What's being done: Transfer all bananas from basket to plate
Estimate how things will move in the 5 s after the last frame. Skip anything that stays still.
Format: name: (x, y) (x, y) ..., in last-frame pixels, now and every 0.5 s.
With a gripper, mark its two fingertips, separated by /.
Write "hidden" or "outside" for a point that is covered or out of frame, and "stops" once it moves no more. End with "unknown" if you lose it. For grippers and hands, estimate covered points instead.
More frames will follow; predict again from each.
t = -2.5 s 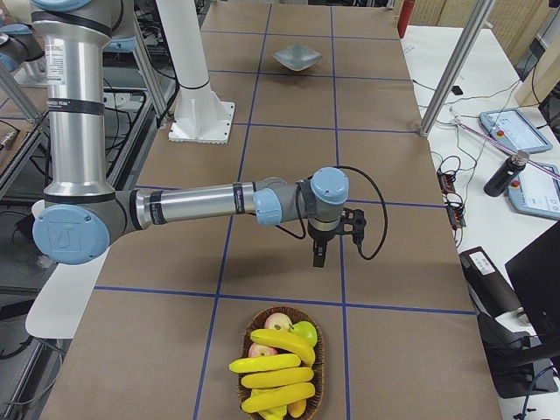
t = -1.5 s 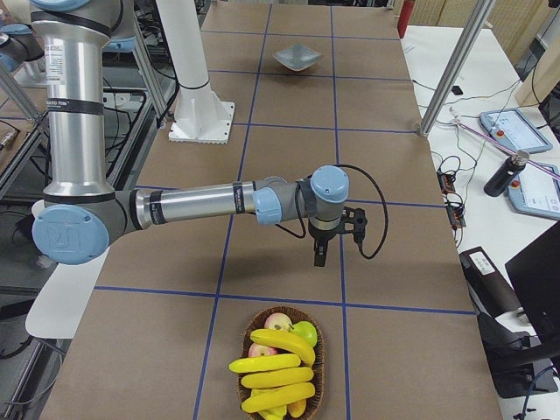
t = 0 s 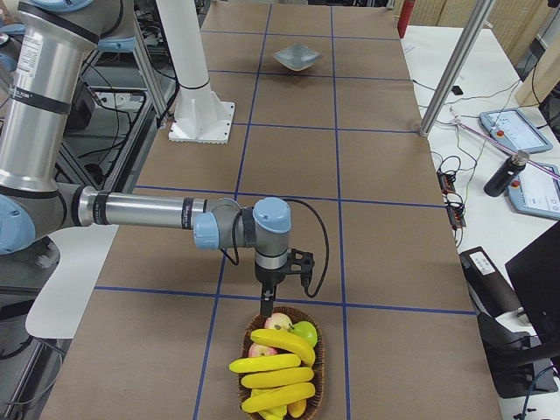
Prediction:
curved yellow banana: (286, 342) (286, 342) (286, 342) (286, 342) (286, 342) (288, 342) (292, 342) (299, 335) (307, 325) (325, 293) (346, 253)
robot's right gripper: (272, 288)/(268, 315) (262, 304)/(257, 331) (260, 312)/(254, 339) (260, 323)/(255, 349) (259, 325)/(255, 349) (259, 328)/(255, 348) (261, 331)/(258, 343) (268, 326)/(266, 336) (275, 315)/(274, 325) (287, 297)/(286, 308) (314, 249)/(315, 259)

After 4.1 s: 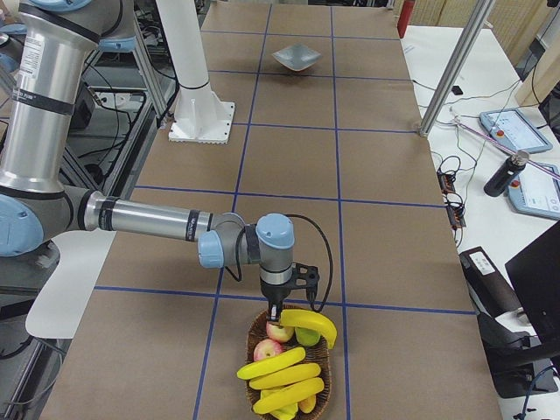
curved yellow banana: (309, 322) (330, 282) (350, 241) (344, 189) (338, 136) (331, 97) (325, 88) (323, 85) (322, 81) (320, 81) (317, 81)
robot's left gripper: outside outside outside (340, 14)/(343, 16) (348, 33)/(354, 35) (344, 59)/(352, 59) (330, 76)/(342, 72) (320, 82)/(333, 75) (317, 86)/(329, 78) (319, 87)/(325, 83) (319, 88)/(324, 84)
robot's right gripper: (277, 313)/(276, 323) (294, 287)/(293, 297) (321, 232)/(322, 242) (333, 159)/(333, 167) (319, 112)/(319, 120) (307, 91)/(307, 99) (301, 84)/(301, 92) (299, 80)/(299, 88) (299, 77)/(298, 86) (298, 77)/(298, 86) (296, 77)/(297, 98)

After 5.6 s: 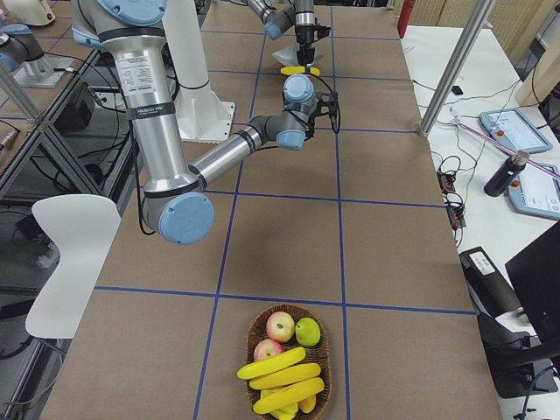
curved yellow banana: (300, 71) (294, 61) (290, 54) (289, 50) (287, 46) (289, 46) (291, 47) (294, 51) (296, 55) stops
robot's left gripper: (304, 75)/(307, 74) (294, 62)/(296, 64) (292, 53)/(294, 56) (290, 47)/(291, 52) (289, 46)/(290, 51) (292, 46)/(292, 51) (293, 47)/(293, 53) (296, 50)/(297, 55) (300, 42)/(301, 55) (304, 40)/(306, 52) (305, 41)/(306, 53)
robot's right gripper: (312, 106)/(311, 130) (320, 119)/(318, 142) (323, 125)/(320, 147) (323, 127)/(320, 149) (324, 128)/(321, 151) (324, 129)/(321, 152) (325, 129)/(322, 152) (327, 132)/(323, 154) (327, 139)/(323, 161) (328, 169)/(323, 193) (313, 224)/(310, 249)

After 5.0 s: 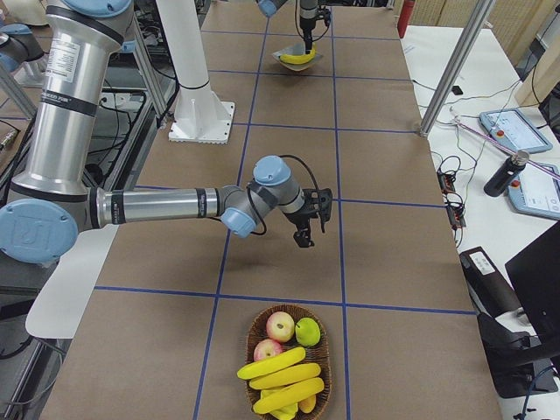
straighter yellow banana: (271, 363) (271, 363) (271, 363) (271, 363) (271, 363) (271, 363) (279, 357) (291, 345) (323, 299) (349, 249) (350, 185)
robot's left gripper: (305, 41)/(306, 53) (305, 41)/(307, 54) (305, 42)/(307, 54) (305, 42)/(308, 54) (305, 42)/(308, 55) (305, 42)/(308, 55) (305, 42)/(308, 55) (305, 43)/(308, 56) (308, 45)/(311, 57) (318, 57)/(322, 65) (315, 72)/(321, 74)
robot's right gripper: (315, 219)/(311, 245) (293, 275)/(292, 306) (263, 323)/(261, 358) (251, 338)/(250, 373) (250, 345)/(248, 381) (254, 350)/(252, 382) (257, 357)/(256, 373) (270, 344)/(270, 359) (296, 313)/(296, 328) (332, 245)/(333, 258) (344, 179)/(346, 190)

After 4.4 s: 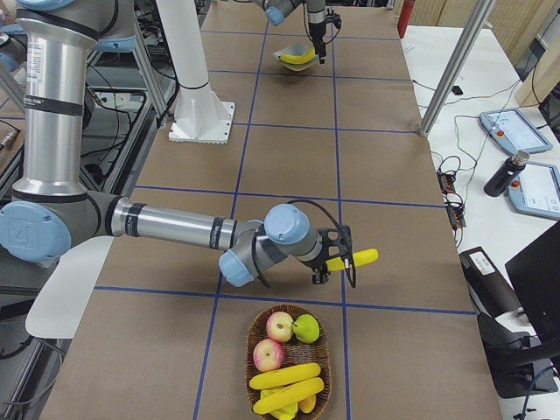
straighter yellow banana: (349, 261) (350, 196) (349, 135) (329, 108) (323, 102) (318, 97) (314, 92) (313, 91) (310, 85) (308, 77) (304, 69)
robot's left gripper: (316, 54)/(321, 63) (316, 70)/(322, 73) (310, 78)/(316, 78) (310, 85)/(318, 84) (311, 86)/(320, 86) (315, 87)/(324, 87) (316, 90)/(325, 91) (318, 92)/(323, 93) (318, 93)/(322, 93) (313, 86)/(317, 86) (306, 65)/(308, 69)
robot's right gripper: (327, 259)/(327, 273) (345, 190)/(347, 201) (332, 135)/(333, 145) (313, 108)/(313, 117) (307, 100)/(307, 109) (302, 95)/(302, 105) (297, 92)/(297, 101) (296, 91)/(296, 100) (296, 86)/(297, 101) (302, 90)/(302, 111) (313, 113)/(312, 133)

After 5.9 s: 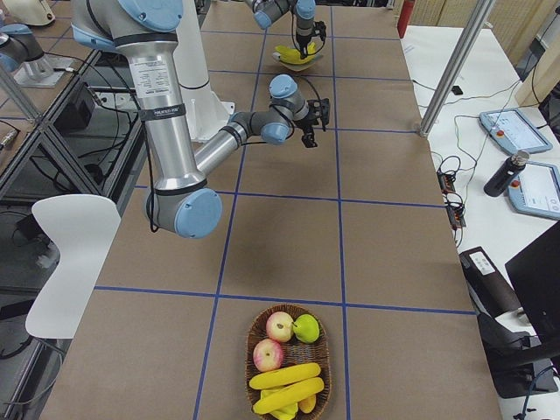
robot's left gripper: (300, 52)/(301, 58) (302, 53)/(303, 59) (302, 49)/(304, 62) (305, 46)/(308, 61) (309, 40)/(313, 55) (311, 39)/(314, 53) (311, 43)/(314, 56) (312, 45)/(315, 58) (313, 46)/(316, 59) (312, 49)/(315, 62) (313, 51)/(315, 63)
robot's right gripper: (316, 125)/(315, 145) (316, 125)/(315, 146) (317, 125)/(316, 145) (319, 126)/(318, 146) (324, 130)/(322, 150) (339, 145)/(336, 166) (353, 184)/(351, 206) (336, 239)/(337, 266) (299, 306)/(304, 340) (274, 349)/(281, 386) (277, 371)/(286, 411)

